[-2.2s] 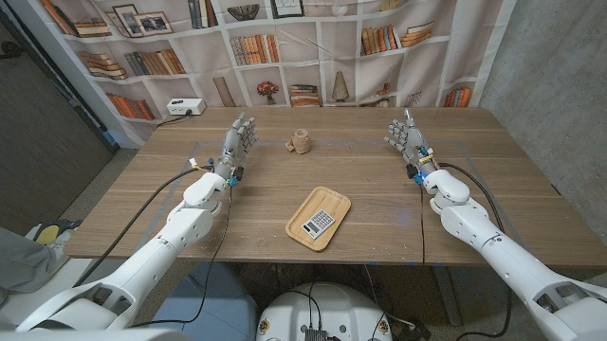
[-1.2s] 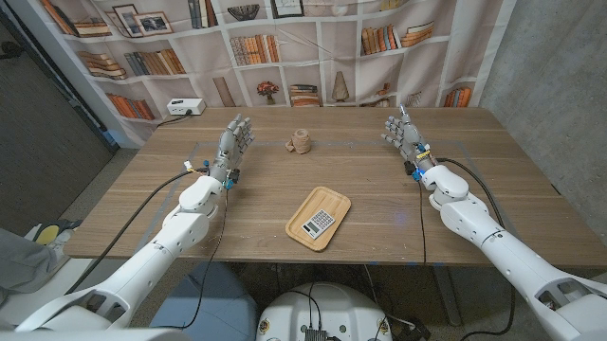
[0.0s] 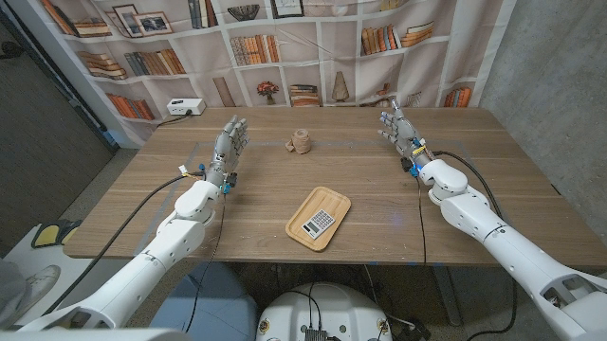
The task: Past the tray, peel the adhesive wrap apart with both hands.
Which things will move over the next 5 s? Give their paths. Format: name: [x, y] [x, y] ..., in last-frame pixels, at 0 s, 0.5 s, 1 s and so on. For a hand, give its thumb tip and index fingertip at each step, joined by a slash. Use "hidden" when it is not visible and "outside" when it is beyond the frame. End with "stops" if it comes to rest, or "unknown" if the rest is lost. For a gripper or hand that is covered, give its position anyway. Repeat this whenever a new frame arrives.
right robot hand: [393, 99]/[383, 113] [393, 97]/[384, 111] [387, 97]/[381, 108] [380, 96]/[377, 106] [372, 95]/[374, 105] [365, 95]/[371, 104] [360, 94]/[367, 102] [356, 93]/[364, 100] [351, 92]/[360, 99] [345, 92]/[357, 97] [340, 93]/[353, 95]

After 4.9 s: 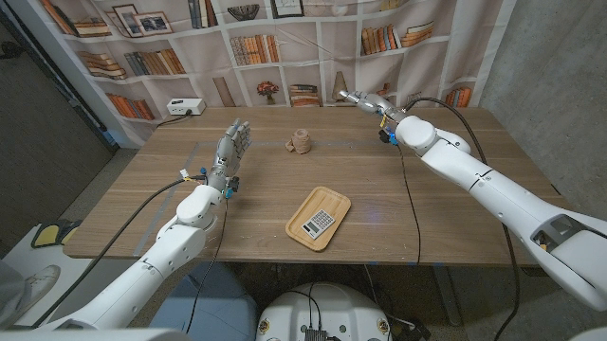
right robot hand: [340, 93]/[354, 96] [337, 92]/[352, 94] [335, 92]/[350, 93] [333, 92]/[347, 92] [330, 93]/[344, 90] [328, 93]/[342, 89] [327, 93]/[341, 87] [326, 94]/[340, 86] [325, 97]/[339, 86] [321, 99]/[337, 85] [316, 100]/[333, 85]

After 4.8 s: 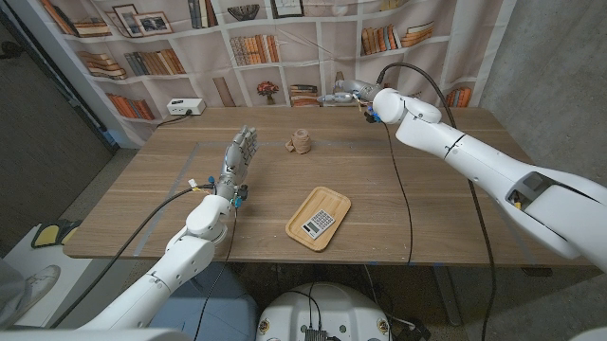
right robot hand: [318, 99]/[335, 85] [313, 101]/[330, 85] [311, 103]/[328, 85] [310, 104]/[326, 85] [308, 105]/[324, 85] [307, 107]/[323, 86] [306, 109]/[321, 87] [306, 109]/[318, 88] [306, 111]/[314, 90] [304, 113]/[311, 90] [303, 115]/[308, 92]

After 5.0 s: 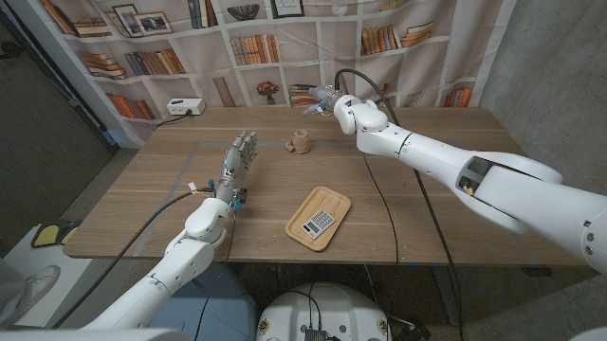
right robot hand: [303, 115]/[308, 92] [303, 116]/[307, 93] [303, 118]/[306, 94] [303, 120]/[304, 96] [303, 122]/[303, 99] [303, 124]/[301, 101] [303, 126]/[301, 103] [303, 128]/[301, 105] [303, 129]/[302, 106] stops

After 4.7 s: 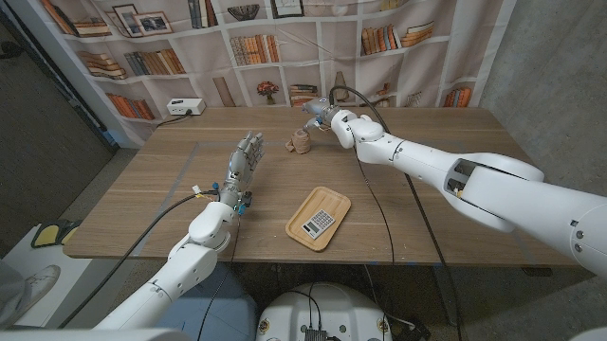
right robot hand: [303, 130]/[303, 109] [303, 131]/[303, 110] [302, 132]/[303, 112] [301, 133]/[303, 114] [300, 133]/[302, 115] [300, 134]/[302, 118] [303, 136]/[301, 122] [303, 137]/[302, 126] stops

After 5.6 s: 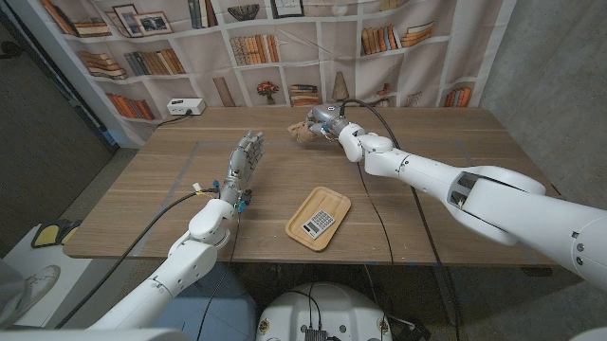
beige adhesive wrap roll: [303, 132] [306, 122] [308, 111] [314, 103] [322, 96] [329, 90] [334, 85] [338, 81] [342, 77] [347, 80] [351, 82]
left robot hand: [250, 132]/[261, 134] [255, 129]/[264, 130] [259, 124]/[268, 127] [261, 122]/[271, 126] [263, 121]/[273, 125] [265, 121]/[275, 124] [267, 120]/[277, 124] stops
right robot hand: [310, 129]/[307, 120] [315, 121]/[312, 111] [318, 113]/[317, 101] [326, 108]/[324, 95] [332, 103]/[330, 92] [339, 99]/[335, 89] [344, 94]/[339, 87] [347, 91]/[340, 86] [351, 88]/[340, 84] [355, 91]/[340, 82] [358, 94]/[340, 81]

